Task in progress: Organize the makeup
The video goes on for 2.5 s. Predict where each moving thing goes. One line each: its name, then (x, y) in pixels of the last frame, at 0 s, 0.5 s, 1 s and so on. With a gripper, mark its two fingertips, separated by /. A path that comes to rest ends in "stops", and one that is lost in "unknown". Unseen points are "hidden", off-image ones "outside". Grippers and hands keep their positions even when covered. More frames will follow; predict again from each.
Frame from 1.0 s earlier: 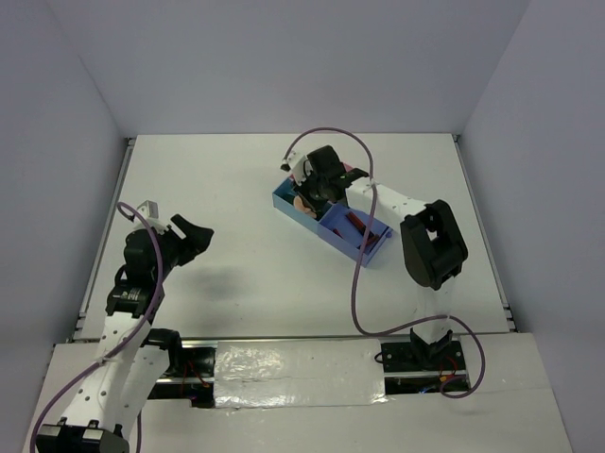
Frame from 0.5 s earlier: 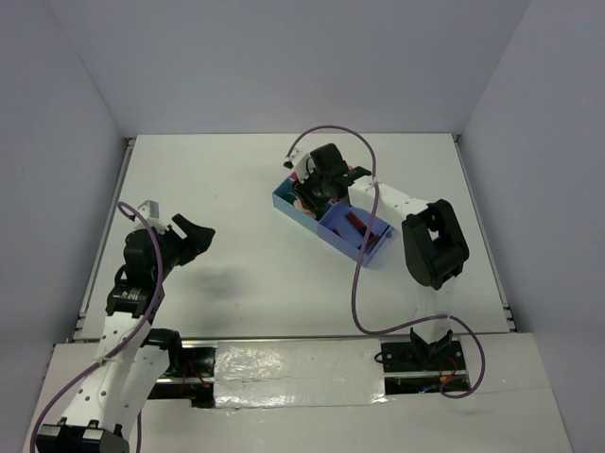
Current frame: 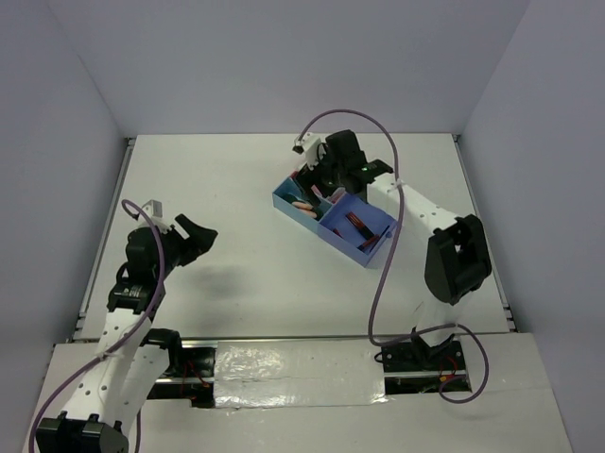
robot's left gripper: (197, 241)/(215, 231) (203, 236)/(224, 226) (206, 227)/(226, 220) stops
robot's right gripper: (303, 197)/(319, 177) (343, 189)/(364, 172) (386, 187)/(418, 176) (390, 193)/(422, 189) stops

